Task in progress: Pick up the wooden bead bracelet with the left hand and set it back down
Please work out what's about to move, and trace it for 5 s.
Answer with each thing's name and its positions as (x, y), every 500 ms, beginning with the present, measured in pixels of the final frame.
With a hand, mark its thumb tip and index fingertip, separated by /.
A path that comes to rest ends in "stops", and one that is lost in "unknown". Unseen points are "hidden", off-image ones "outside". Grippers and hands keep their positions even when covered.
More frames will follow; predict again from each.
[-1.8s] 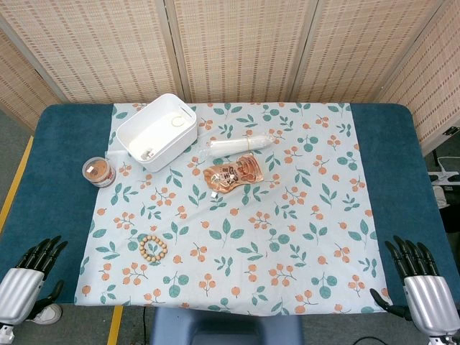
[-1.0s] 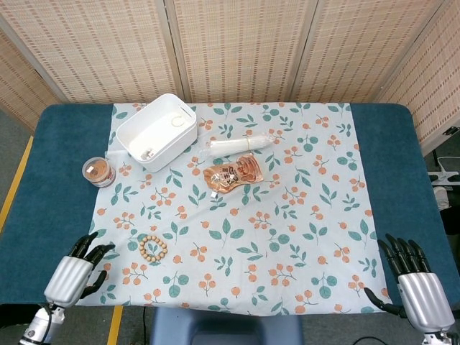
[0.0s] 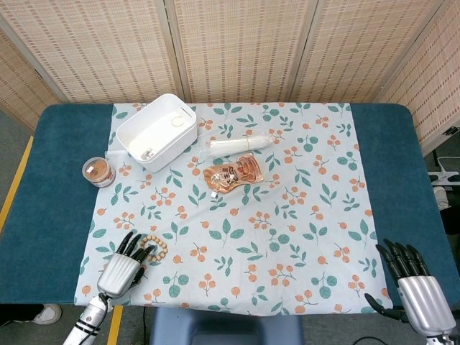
wooden bead bracelet: (153, 248) (159, 243) (161, 241) (161, 242) (158, 243) (153, 245) (150, 246) hidden (142, 246) (126, 235) (116, 225)
left robot hand: (143, 268)/(155, 246) (147, 266)/(157, 243) (156, 265)/(167, 241) (160, 262)/(169, 245) (156, 259)/(160, 247) (151, 260)/(155, 251) (149, 260)/(152, 251) (151, 260)/(155, 253) (146, 250)/(150, 242) (124, 234)/(124, 224) (112, 225)/(109, 213)
right robot hand: (365, 294)/(377, 244) (367, 296)/(378, 246) (367, 296)/(378, 247) (368, 297)/(379, 247) (369, 297)/(380, 247) (369, 299)/(380, 249) stops

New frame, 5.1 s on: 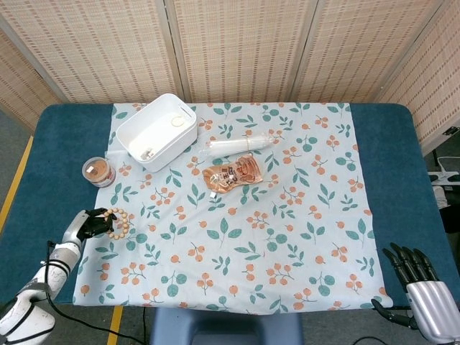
wooden bead bracelet: (116, 224) (114, 218) (112, 214) (109, 211) (106, 215) (103, 217) (102, 219) (104, 221) (107, 222) stops
left robot hand: (111, 224)/(109, 212) (109, 221)/(109, 211) (104, 216)/(108, 208) (100, 214)/(107, 205) (97, 213)/(106, 210) (95, 214)/(104, 212) (91, 210)/(103, 214) (99, 216)/(107, 218) (103, 217)/(109, 219) stops

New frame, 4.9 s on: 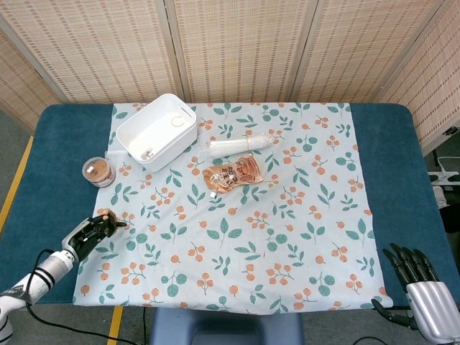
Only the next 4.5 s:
wooden bead bracelet: (109, 222) (111, 221) (115, 223) (116, 226) (115, 226) (117, 227) (122, 231) (136, 243) (142, 245) (144, 244)
left robot hand: (105, 217)/(112, 218) (106, 216)/(123, 213) (112, 219)/(125, 218) (111, 219)/(121, 223) (109, 220)/(119, 224) (112, 223)/(122, 224) (118, 234)/(135, 226) (131, 255)/(143, 238) (119, 262)/(129, 235) (103, 265)/(115, 230)
right robot hand: (372, 300)/(382, 249) (372, 299)/(383, 249) (372, 298)/(384, 249) (372, 298)/(384, 249) (373, 299)/(384, 249) (373, 299)/(385, 249) (374, 298)/(386, 249) (373, 299)/(385, 249) (381, 294)/(396, 245) (390, 290)/(408, 241)

